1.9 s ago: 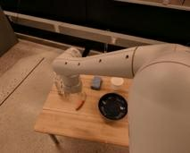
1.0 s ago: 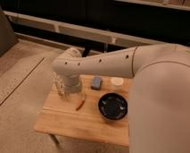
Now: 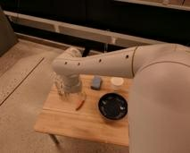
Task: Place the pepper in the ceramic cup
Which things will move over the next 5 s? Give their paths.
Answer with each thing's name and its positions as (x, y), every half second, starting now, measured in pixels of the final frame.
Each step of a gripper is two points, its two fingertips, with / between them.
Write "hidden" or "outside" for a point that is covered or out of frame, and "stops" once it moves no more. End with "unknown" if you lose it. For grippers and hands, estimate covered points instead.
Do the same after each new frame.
red chili pepper: (81, 101) (81, 101) (81, 101) (81, 101) (81, 101) (81, 101) (81, 101) (81, 101) (81, 101) (80, 100) (81, 96)
robot's right gripper: (66, 101)/(85, 99) (67, 95)/(84, 95) (71, 95)/(87, 96) (77, 92)/(93, 93) (78, 92)/(93, 93) (76, 91)/(91, 92) (77, 91)/(92, 93) (75, 93)/(90, 95) (76, 96)/(90, 98) (83, 95)/(86, 96) (84, 88)/(85, 89)

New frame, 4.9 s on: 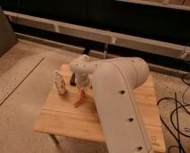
red chili pepper: (80, 98) (86, 85) (91, 80) (106, 71) (122, 63) hidden hidden hidden hidden hidden hidden
robot's right gripper: (83, 91)/(85, 91) (90, 79)/(91, 79) (96, 72)/(98, 73) (111, 65)/(112, 66) (132, 57)/(133, 57) (128, 57)/(129, 57) (124, 62)/(125, 63) (124, 64)/(125, 64) stops

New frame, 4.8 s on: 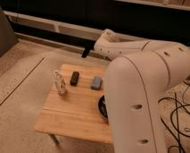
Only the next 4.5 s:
robot's right gripper: (124, 64)/(125, 64) (124, 64)/(125, 64) (124, 64)/(125, 64) (125, 64)/(126, 65) (134, 68)/(135, 68) (128, 66)/(129, 66) (123, 67)/(127, 67) (118, 69)/(131, 69) (117, 69)/(133, 69) (116, 68)/(132, 68)

